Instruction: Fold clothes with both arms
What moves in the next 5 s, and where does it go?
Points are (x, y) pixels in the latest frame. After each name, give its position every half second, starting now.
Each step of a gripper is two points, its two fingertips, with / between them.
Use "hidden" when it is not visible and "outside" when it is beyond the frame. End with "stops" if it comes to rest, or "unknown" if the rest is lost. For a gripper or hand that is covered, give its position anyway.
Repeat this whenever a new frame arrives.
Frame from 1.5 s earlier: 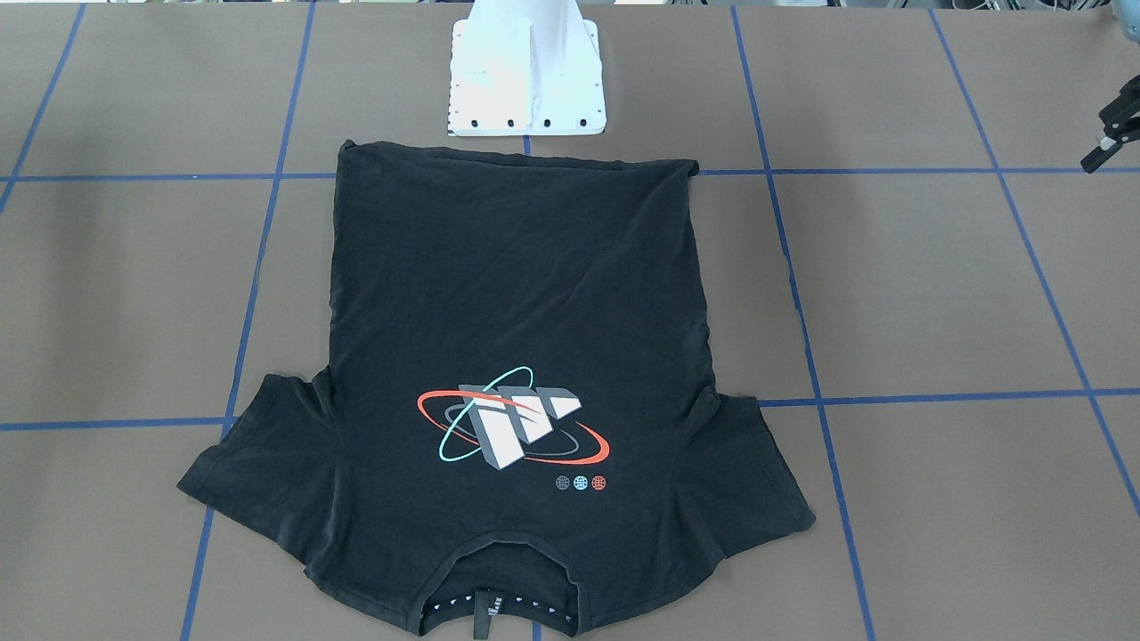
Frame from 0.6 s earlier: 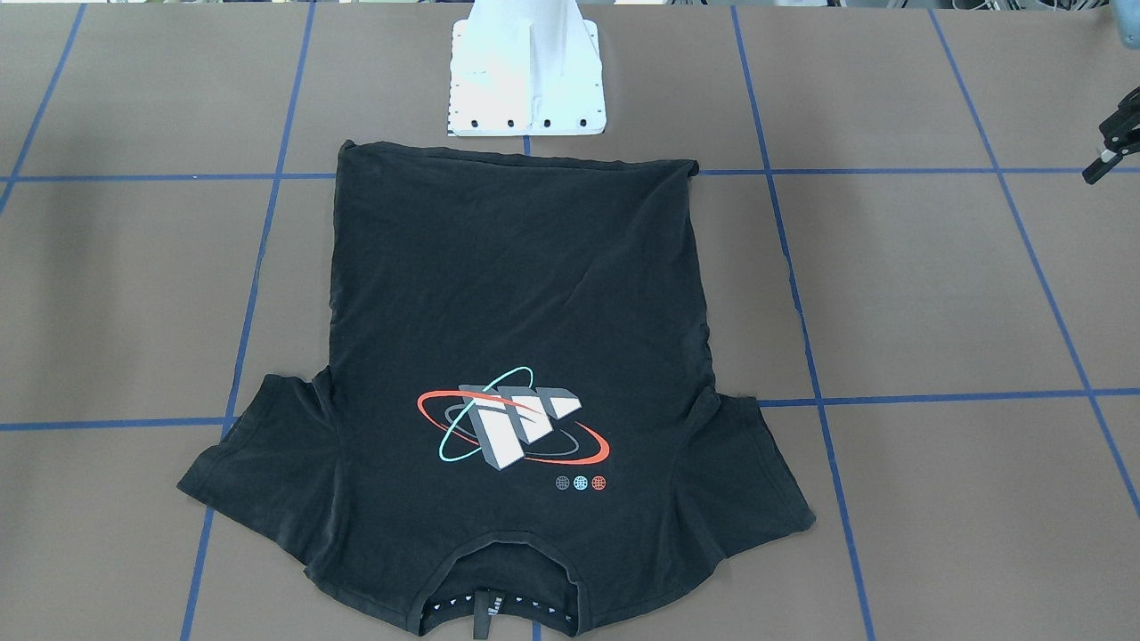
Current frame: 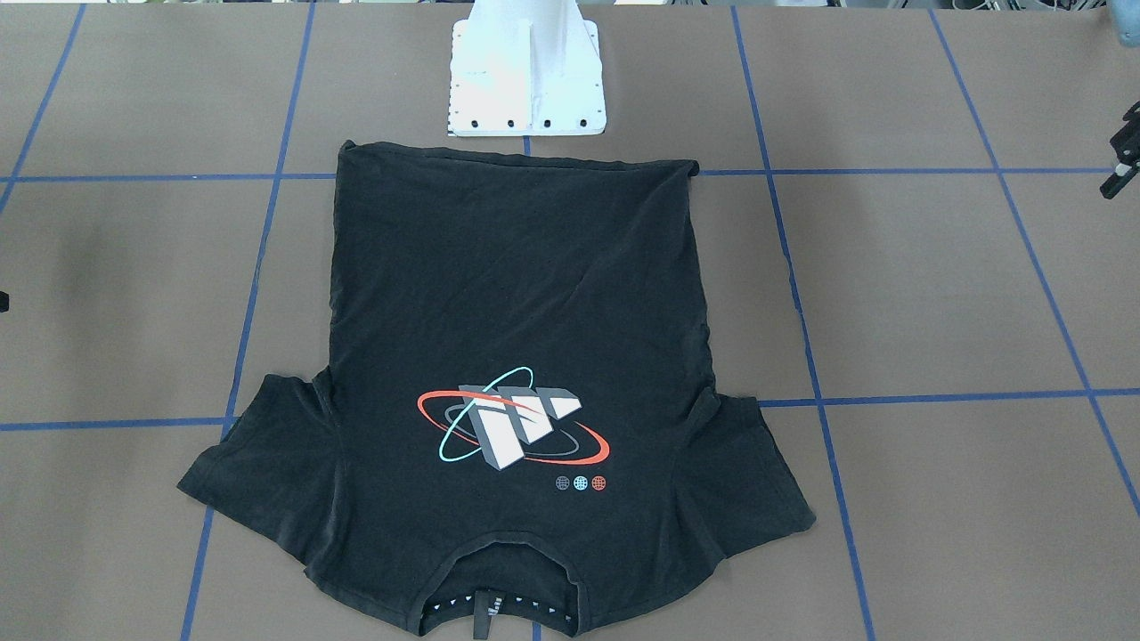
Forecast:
robot's left gripper: outside/(1107, 198) outside/(1124, 212) outside/(1120, 210) outside/(1115, 202) outside/(1114, 199) outside/(1114, 199) outside/(1114, 198) outside/(1114, 198) outside/(1114, 200) outside/(1114, 200) outside/(1115, 230)
robot's right gripper: (2, 304)/outside (98, 384)/(19, 406) (202, 457)/(129, 471) (269, 468)/(207, 483) (215, 495)/(157, 506) (204, 489)/(153, 497) (204, 487)/(177, 491) (203, 482)/(203, 482) (317, 459)/(316, 459) (407, 467)/(406, 467) (439, 488)/(428, 488)

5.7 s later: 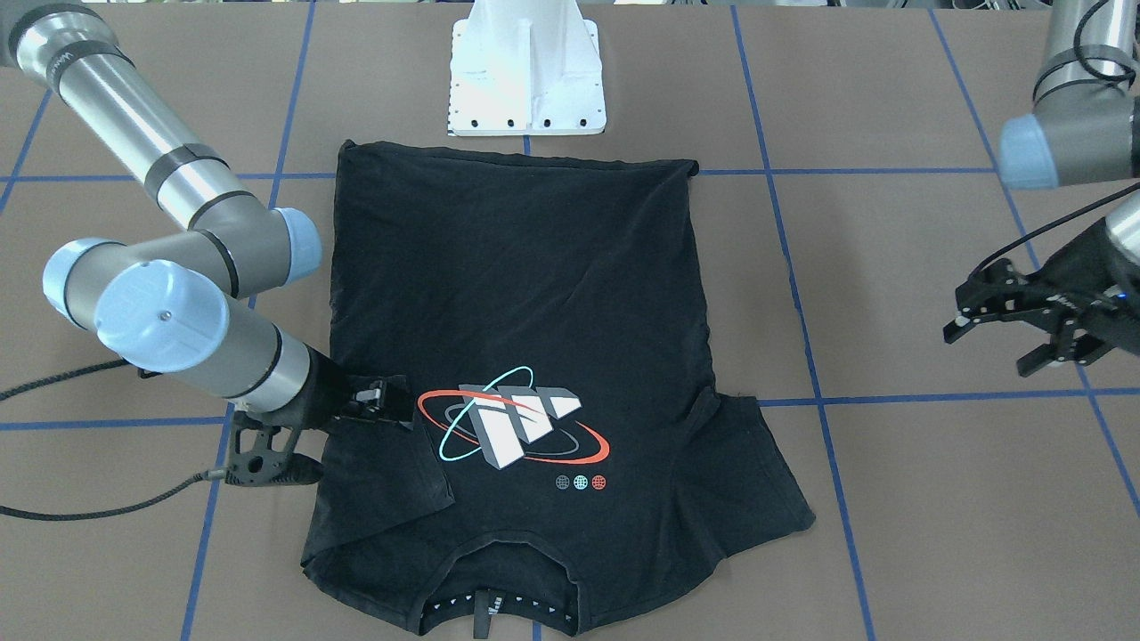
robot's left gripper: (1026, 369)/(956, 337) (881, 466)/(818, 433) (852, 519)/(801, 493) (835, 527)/(798, 509) (824, 523)/(790, 506) (809, 517)/(800, 512) (815, 503)/(815, 503) (803, 445)/(803, 445) (681, 436)/(681, 436) (616, 465)/(616, 465) (620, 476)/(595, 470)
robot's right gripper: (416, 432)/(350, 436) (347, 358)/(285, 367) (320, 327)/(259, 338) (314, 321)/(254, 332) (316, 319)/(255, 331) (315, 319)/(255, 330) (316, 319)/(255, 331) (319, 315)/(259, 328) (317, 318)/(257, 330) stops

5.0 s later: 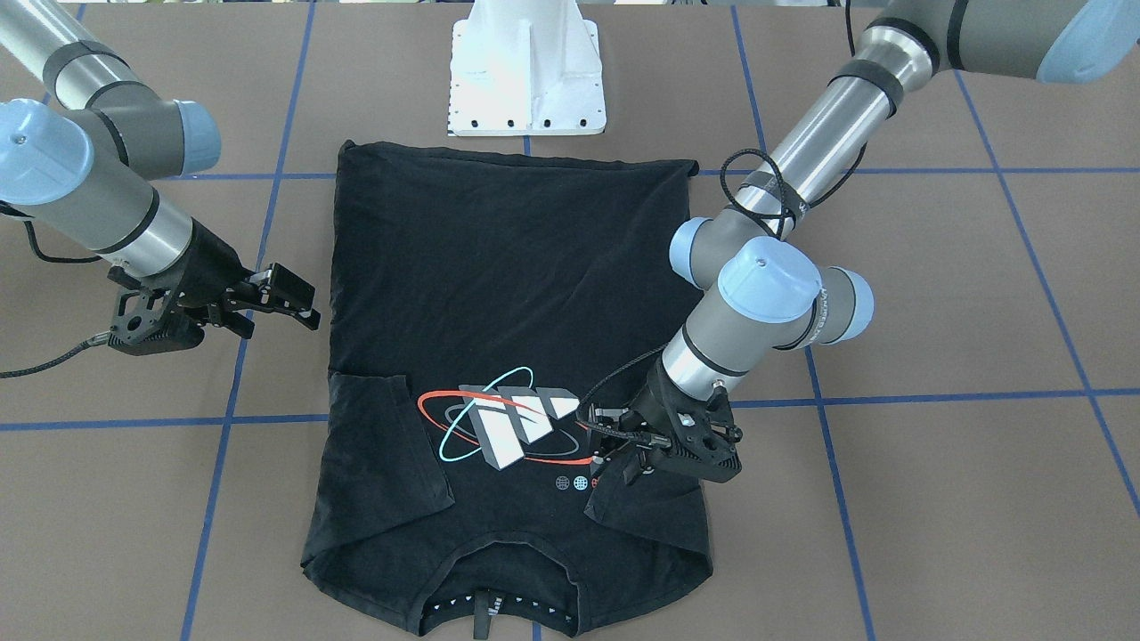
robot's left gripper: (618, 477)/(597, 472) (667, 400)/(610, 380) (696, 358)/(642, 338) (698, 357)/(645, 338) (697, 356)/(644, 339) (697, 355)/(644, 339) (697, 355)/(644, 339) (711, 344)/(660, 328) (722, 257)/(679, 248) (702, 173)/(661, 169) (709, 163)/(663, 154)
robot's right gripper: (316, 324)/(255, 333) (359, 313)/(305, 301) (378, 207)/(334, 184) (380, 167)/(347, 144) (356, 159)/(329, 138) (358, 161)/(332, 141) (358, 162)/(342, 149) (350, 148)/(348, 146) (345, 132)/(343, 131) stops

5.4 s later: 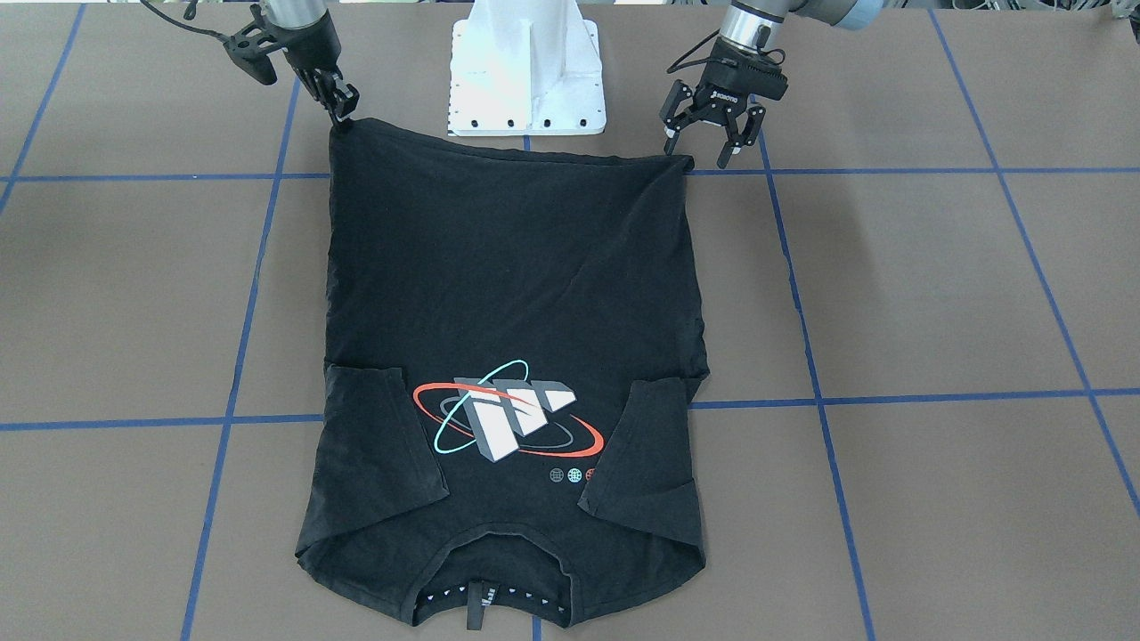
robot's left gripper: (717, 169)/(669, 155) (708, 175)/(663, 156) (696, 178)/(668, 165) (688, 175)/(672, 168) (703, 177)/(664, 159) (698, 175)/(665, 161) (693, 175)/(669, 165) (666, 148)/(666, 148) (644, 108)/(644, 108) (645, 109)/(645, 109) (668, 136)/(668, 136)
robot's right gripper: (346, 133)/(344, 132) (346, 133)/(344, 132) (346, 133)/(344, 132) (346, 133)/(344, 132) (346, 133)/(344, 132) (346, 133)/(344, 132) (346, 133)/(344, 132) (345, 133)/(343, 131) (335, 128)/(334, 126) (309, 134)/(308, 132) (261, 148)/(259, 147)

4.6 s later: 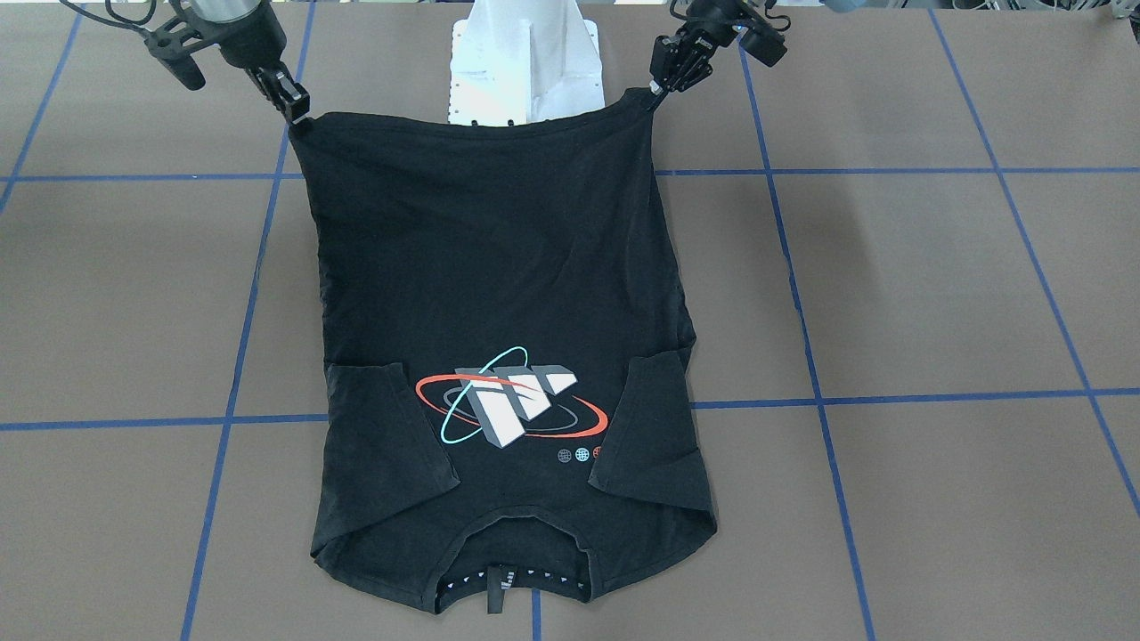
black printed T-shirt: (504, 354) (499, 359) (502, 395) (506, 422) (508, 437) (511, 445) stops
robot's left gripper: (646, 110)/(646, 110) (673, 141)/(673, 141) (702, 192)/(702, 192) (673, 312)/(673, 312) (726, 425)/(726, 426) (755, 457)/(754, 457) (768, 465)/(757, 477) (784, 461)/(758, 492) (778, 455)/(751, 484) stops
robot's right gripper: (305, 135)/(303, 133) (258, 151)/(256, 149) (260, 221)/(258, 219) (244, 311)/(241, 309) (242, 382)/(239, 380) (269, 464)/(267, 462) (307, 518)/(293, 505) (313, 505)/(267, 458) (315, 382)/(279, 344) (356, 329)/(318, 300) (371, 326)/(334, 299)

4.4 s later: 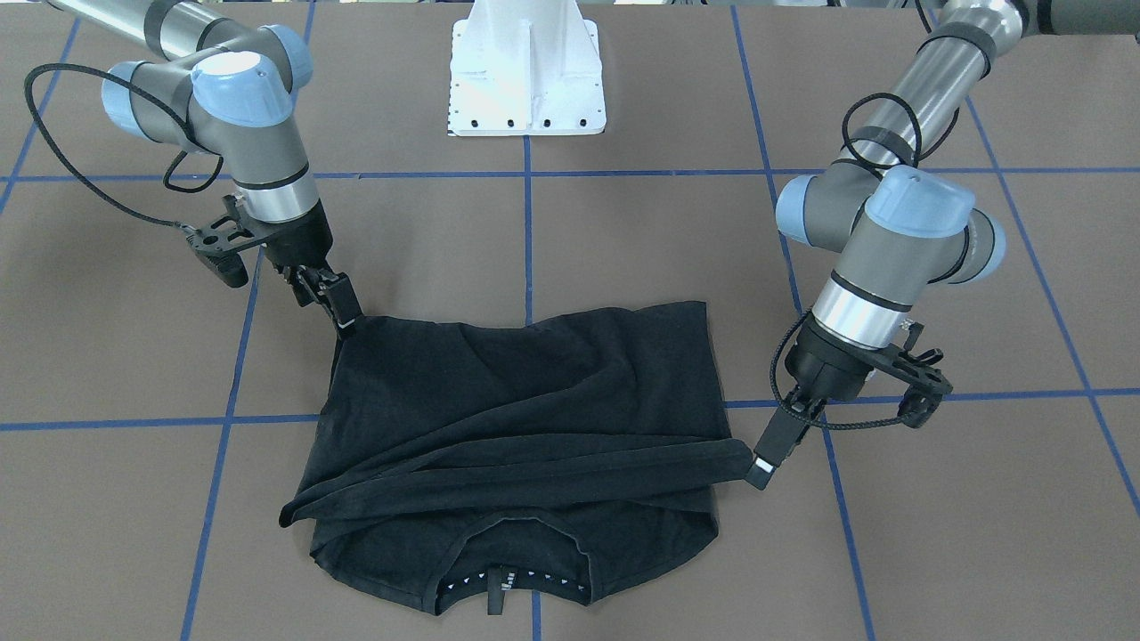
black printed T-shirt: (518, 450) (518, 450) (518, 450) (509, 444) (494, 428) (449, 350) (441, 306) (436, 278) stops
robot's left gripper: (778, 454)/(752, 483) (782, 453)/(755, 483) (786, 453)/(761, 483) (790, 452)/(764, 481) (789, 448)/(764, 476) (786, 430)/(761, 455) (757, 392)/(729, 411) (692, 302)/(655, 316) (668, 275)/(629, 287) (665, 284)/(634, 294) (639, 295)/(633, 297)
robot's right gripper: (352, 332)/(315, 302) (370, 325)/(333, 298) (367, 332)/(335, 310) (351, 329)/(350, 328) (321, 287)/(320, 287) (340, 163)/(340, 163) (402, 67)/(392, 61) (398, 98)/(361, 73) (382, 122)/(343, 95) (378, 128)/(339, 99) (377, 132)/(338, 103)

